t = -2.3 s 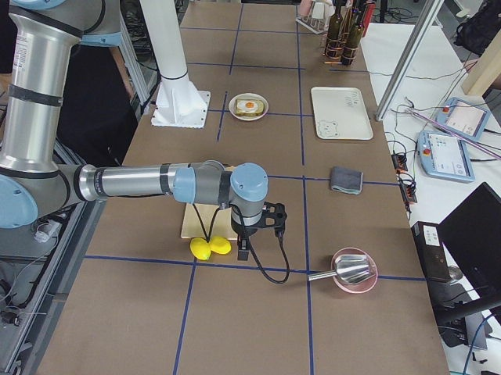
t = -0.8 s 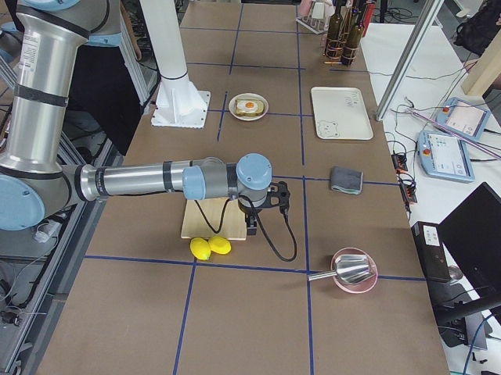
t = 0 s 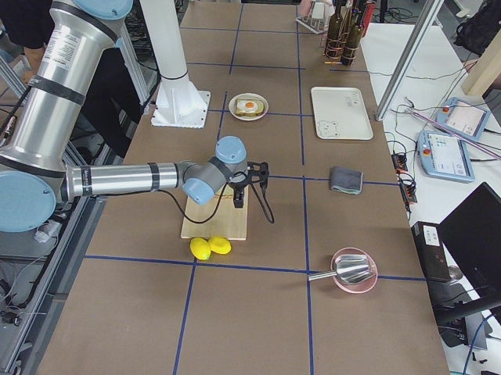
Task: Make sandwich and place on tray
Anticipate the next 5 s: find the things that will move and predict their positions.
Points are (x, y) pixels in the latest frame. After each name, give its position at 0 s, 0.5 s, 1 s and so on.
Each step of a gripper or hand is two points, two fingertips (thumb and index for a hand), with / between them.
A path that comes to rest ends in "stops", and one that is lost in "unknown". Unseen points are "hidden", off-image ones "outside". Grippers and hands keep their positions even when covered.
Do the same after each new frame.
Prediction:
plain bread slice: (222, 191) (222, 191) (222, 191) (222, 191) (222, 191) (222, 191) (222, 190) (221, 189) (221, 183) (223, 173) (235, 145)
robot's right gripper: (241, 180)/(239, 202) (228, 178)/(225, 197) (220, 183)/(218, 200) (218, 189)/(216, 201) (217, 191)/(215, 200) (216, 195)/(216, 198) (216, 193)/(216, 195) (216, 194)/(216, 195) (215, 190)/(215, 191) (220, 180)/(220, 181) (236, 145)/(236, 147)

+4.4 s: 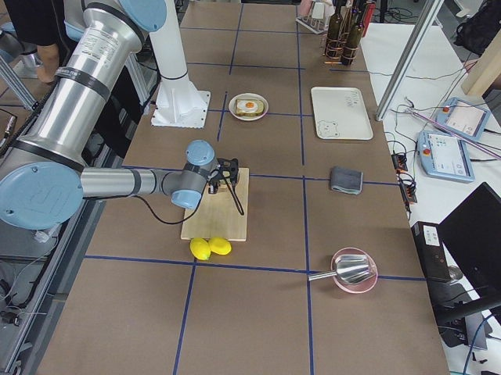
plain bread slice: (221, 179) (233, 151) (245, 123) (250, 108) (250, 105) stops
human hand on the left: outside outside outside outside outside (72, 86)/(72, 91) (97, 75)/(101, 82) (117, 66)/(123, 74) (106, 65)/(108, 74) (98, 64)/(95, 73) outside
robot's left gripper: outside outside outside outside (283, 1)/(277, 3) (276, 16)/(271, 17) (273, 33)/(270, 34) (264, 61)/(264, 65) (255, 80)/(256, 85) (247, 89)/(247, 92) (243, 93)/(243, 96)
robot's right gripper: (218, 184)/(218, 185) (232, 153)/(232, 155) (243, 117)/(243, 119) (241, 103)/(241, 104) (244, 103)/(244, 104) (247, 106)/(247, 107) (247, 104)/(247, 108) (252, 99)/(249, 116) (260, 120)/(255, 138) (262, 129)/(257, 147) (262, 131)/(257, 149)

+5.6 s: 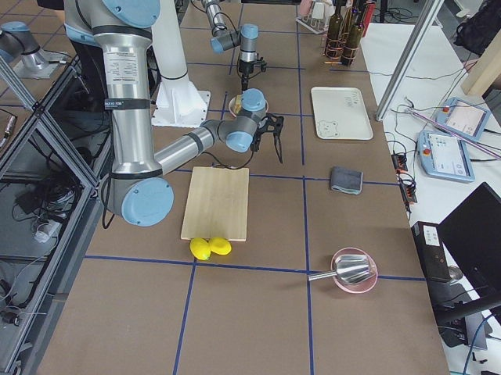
plain bread slice: (250, 103) (250, 102) (250, 101) (260, 94) (281, 90) (312, 94) (330, 96) (335, 98) (340, 100) stops
round white plate: (248, 107) (247, 106) (246, 105) (259, 100) (281, 97) (312, 101) (330, 103) (335, 105) (341, 107) stops
toast with fried egg: (249, 107) (248, 106) (247, 105) (259, 99) (281, 97) (313, 100) (331, 103) (337, 105) (342, 107) stops
robot's left gripper: (243, 95)/(243, 97) (244, 95)/(244, 97) (245, 95)/(245, 95) (250, 91)/(250, 91) (273, 85)/(273, 85) (305, 89)/(306, 89) (324, 93)/(325, 93) (328, 95)/(329, 95) stops

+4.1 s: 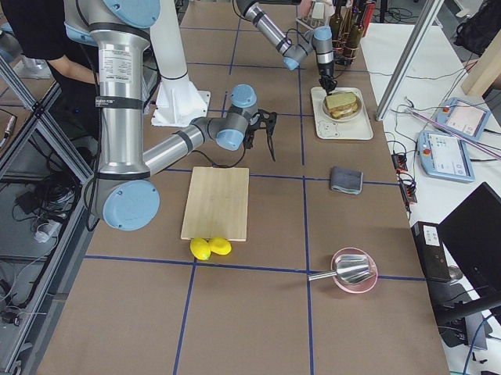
robot's left gripper: (329, 97)/(330, 97) (327, 98)/(330, 99) (324, 91)/(327, 92) (309, 63)/(310, 65) (299, 34)/(298, 39) (291, 8)/(287, 15) outside outside outside outside outside
robot's right gripper: (256, 127)/(251, 146) (256, 128)/(251, 146) (263, 130)/(257, 150) (270, 163)/(265, 184) (263, 196)/(261, 220) (255, 223)/(255, 249) (247, 232)/(248, 259) (248, 230)/(250, 258) stops

